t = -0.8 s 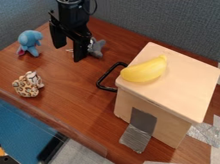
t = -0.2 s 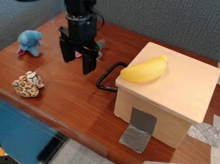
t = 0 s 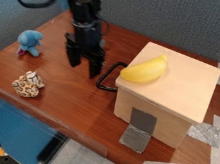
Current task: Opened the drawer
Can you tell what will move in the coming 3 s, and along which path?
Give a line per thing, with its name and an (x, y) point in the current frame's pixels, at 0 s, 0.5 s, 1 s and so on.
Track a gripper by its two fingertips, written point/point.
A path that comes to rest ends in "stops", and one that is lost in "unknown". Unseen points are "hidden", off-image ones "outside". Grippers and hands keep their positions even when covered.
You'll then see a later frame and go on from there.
wooden drawer with red front and black handle: (159, 93) (159, 93) (159, 93) (155, 91) (145, 86) (134, 81) (127, 77)
black robot gripper: (76, 65)/(94, 77) (87, 69)/(105, 80) (92, 72)/(108, 82) (96, 79)/(102, 81) (88, 77)/(91, 78) (76, 73)/(80, 74) (70, 71)/(74, 72)

